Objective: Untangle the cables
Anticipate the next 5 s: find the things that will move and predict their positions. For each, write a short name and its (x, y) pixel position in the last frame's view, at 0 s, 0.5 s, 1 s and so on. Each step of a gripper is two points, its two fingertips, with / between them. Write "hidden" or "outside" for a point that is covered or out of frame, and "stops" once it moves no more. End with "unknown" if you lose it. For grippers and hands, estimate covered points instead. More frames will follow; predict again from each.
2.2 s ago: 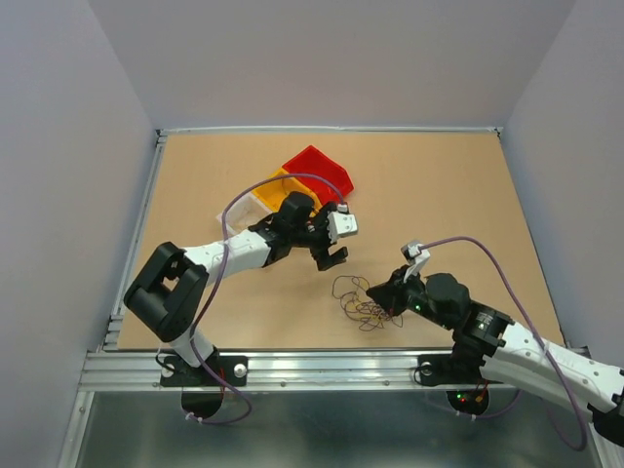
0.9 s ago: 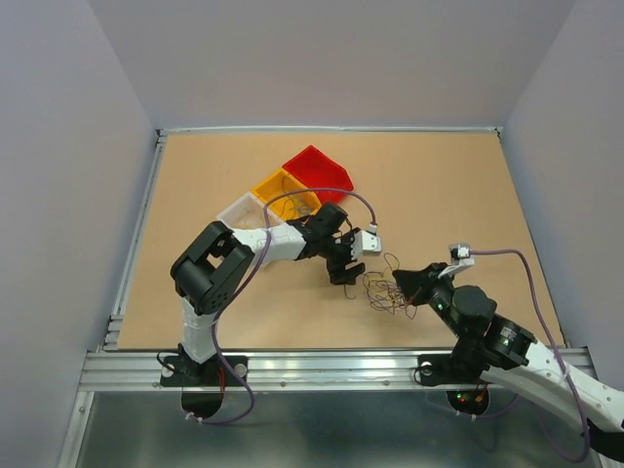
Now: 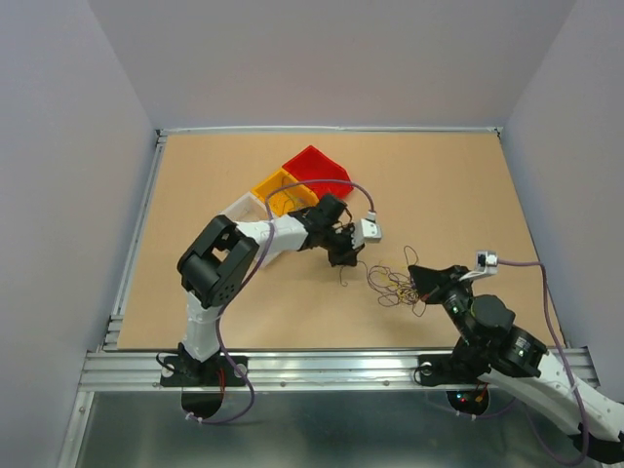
single dark purple cable: (388, 282) (378, 256) (353, 262) (354, 264) (353, 246) (318, 177) (315, 205) (308, 220) (319, 220) (331, 237) (340, 262)
knotted dark purple cable: (397, 286) (409, 283) (363, 267) (359, 284) (357, 297) (338, 241) (321, 235) (325, 263) (327, 266) (330, 267) (333, 268)
thin yellow cable: (396, 287) (411, 281) (365, 263) (354, 277) (348, 293) (339, 270) (337, 274) (336, 282) (334, 283) (336, 286) (339, 289)
robot's left gripper: (356, 264)/(356, 264) (331, 210)/(331, 210) (344, 239)/(344, 239) (364, 206)/(364, 206) (369, 158)/(369, 158) (296, 80)/(296, 80) (331, 132)/(331, 132) (317, 141)/(317, 141) (334, 138)/(334, 138) (344, 179)/(344, 179) (353, 235)/(353, 236)
robot's right gripper: (411, 264)/(411, 264) (435, 267)/(441, 273) (398, 267)/(419, 270) (350, 269)/(371, 254) (341, 249)/(357, 238) (361, 245)/(361, 245) (344, 256)/(367, 241) (335, 269)/(351, 246) (320, 283)/(321, 280) (331, 265)/(331, 265) (359, 245)/(359, 245)

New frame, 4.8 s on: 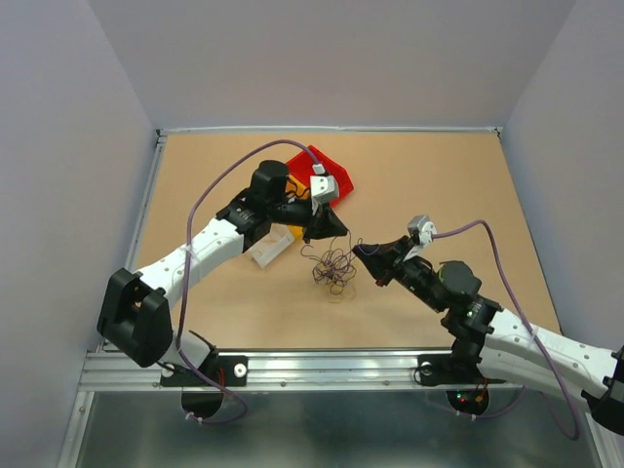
single dark purple cable: (338, 261) (342, 263) (351, 286) (351, 286) (339, 238) (287, 162) (288, 158) (291, 141) (295, 120) (313, 110) (328, 131)
robot's left gripper: (348, 231)/(348, 231) (354, 231)/(353, 244) (361, 232)/(357, 258) (360, 246)/(360, 246) (350, 212)/(350, 212) (278, 73)/(278, 73) (283, 123)/(283, 123) (283, 91)/(283, 91) (266, 46)/(266, 46) (303, 38)/(303, 38) (313, 100)/(313, 100)
robot's right gripper: (352, 246)/(352, 246) (355, 249)/(355, 249) (353, 251)/(353, 251) (347, 257)/(347, 257) (328, 270)/(333, 266) (327, 268)/(330, 267) (327, 264)/(330, 262) (329, 257)/(332, 256) (329, 256)/(332, 255) (332, 255)/(335, 254) (342, 250)/(345, 248)

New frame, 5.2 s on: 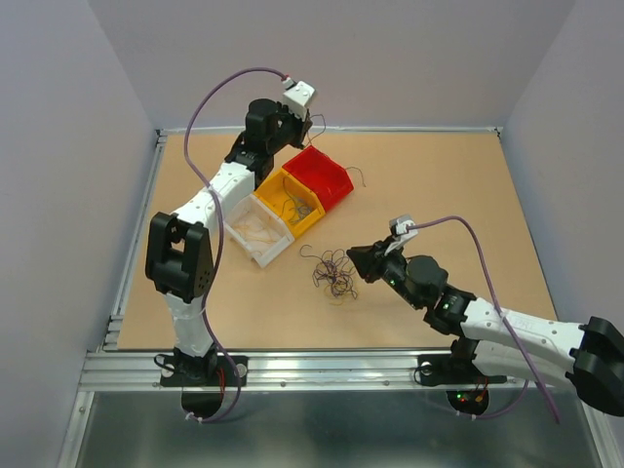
single dark purple cable: (330, 152) (315, 128) (300, 111) (323, 115) (315, 112) (302, 117) (312, 137) (311, 158) hidden (314, 200) (315, 203)
red bin: (318, 176) (318, 176) (318, 176) (318, 176) (318, 176) (318, 176) (318, 176) (316, 180) (313, 190) stops
yellow bin with grey cables: (288, 202) (288, 202) (288, 202) (288, 202) (288, 202) (288, 202) (288, 202) (285, 205) (280, 214) stops
white bin with yellow cables: (255, 229) (255, 229) (255, 229) (255, 229) (255, 229) (255, 229) (255, 229) (252, 232) (243, 240) stops
robot's left gripper: (311, 122)/(311, 122) (304, 43)/(304, 43) (300, 36)/(300, 36) (303, 82)/(303, 82) (296, 41)/(296, 41) (297, 55)/(297, 55) (298, 96)/(298, 96) (313, 146)/(313, 146) (323, 197)/(325, 200) (309, 182)/(318, 193) (311, 177)/(322, 190)
robot's right gripper: (347, 249)/(350, 247) (347, 249)/(350, 248) (347, 250)/(350, 248) (347, 249)/(351, 248) (347, 249)/(351, 248) (347, 249)/(351, 248) (347, 249)/(350, 248) (347, 249)/(351, 248) (349, 248)/(352, 247) (348, 249)/(352, 247) (338, 264)/(351, 258)

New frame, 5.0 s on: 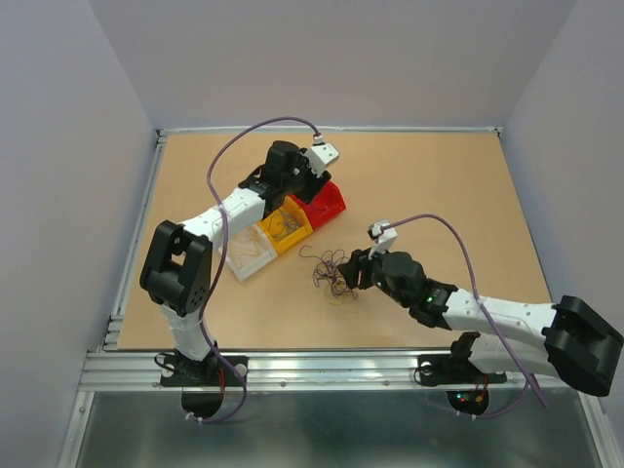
knotted dark purple cable: (332, 271) (332, 271) (335, 273) (336, 276) (334, 274) (329, 266) (328, 256) (321, 239) (327, 239) (350, 244) (361, 259)
thin yellow cable: (338, 290) (338, 290) (338, 290) (338, 290) (337, 289) (332, 287) (331, 287) (333, 289) (347, 302) (361, 301) (368, 293)
robot's left gripper: (311, 177)/(322, 190) (321, 203)/(328, 227) (340, 240)/(336, 267) (347, 275)/(342, 290) (341, 273)/(341, 273) (331, 249)/(331, 249) (347, 212)/(347, 212) (289, 36)/(289, 36) (260, 6)/(260, 6) (267, 98)/(267, 98) (345, 248)/(345, 248)
robot's right gripper: (337, 264)/(351, 258) (329, 272)/(342, 265) (353, 245)/(374, 239) (358, 245)/(380, 240) (351, 249)/(372, 242) (332, 269)/(348, 255) (318, 279)/(327, 272) (330, 259)/(333, 258) (340, 256)/(340, 256) (375, 239)/(375, 239) (378, 241)/(378, 241)

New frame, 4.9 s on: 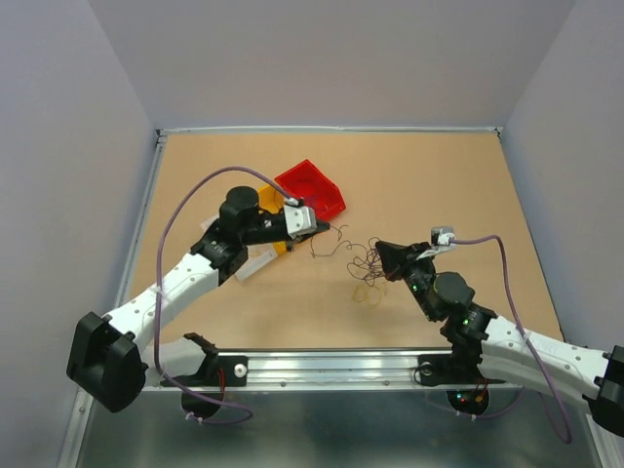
knotted dark purple cable: (360, 258) (364, 261) (363, 263) (362, 265) (362, 266) (390, 250) (395, 239) (365, 240) (364, 243) (361, 248) (358, 257)
thin yellow cable: (368, 293) (368, 292) (369, 292) (369, 292) (369, 292) (406, 281) (435, 280) (444, 293) (444, 293) hidden hidden
robot's left gripper: (330, 227)/(330, 227) (348, 249)/(348, 249) (348, 236)/(351, 251) (352, 245)/(353, 261) (357, 255)/(357, 255) (320, 206)/(320, 206) (319, 202)/(319, 202) (323, 206)/(323, 206) (356, 242)/(356, 242) (353, 261)/(353, 261) (351, 273)/(351, 273)
robot's right gripper: (378, 240)/(378, 240) (383, 239)/(383, 239) (383, 240)/(383, 240) (381, 242)/(381, 242) (381, 242)/(381, 242) (429, 232)/(429, 232) (451, 235)/(452, 235) (431, 231)/(454, 238) (354, 255)/(380, 245) (355, 245)/(379, 234) (350, 245)/(372, 237)

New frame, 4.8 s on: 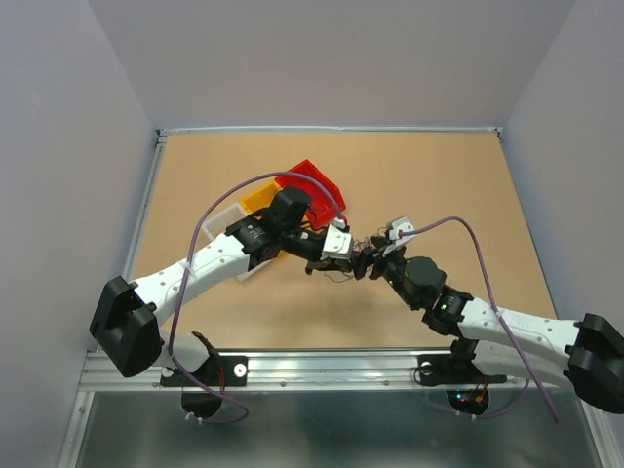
knotted dark purple cable: (359, 254) (357, 264) (349, 263) (347, 260) (366, 247) (338, 236) (324, 237) (352, 278) (365, 302) (352, 258) (352, 236)
robot's left gripper: (352, 271)/(352, 271) (349, 270)/(349, 270) (346, 247)/(346, 247) (344, 244)/(344, 244) (327, 224)/(327, 224) (277, 174)/(277, 174) (310, 201)/(310, 201) (366, 231)/(366, 231) (372, 241)/(372, 241) (336, 236)/(336, 236) (265, 200)/(265, 200)
robot's right gripper: (347, 247)/(369, 236) (349, 243)/(372, 236) (363, 247)/(383, 238) (340, 260)/(361, 248) (383, 227)/(387, 227) (442, 222)/(445, 224) (397, 227)/(420, 229) (358, 250)/(374, 232) (356, 249)/(359, 245) (374, 215)/(374, 215) (380, 199)/(380, 199)

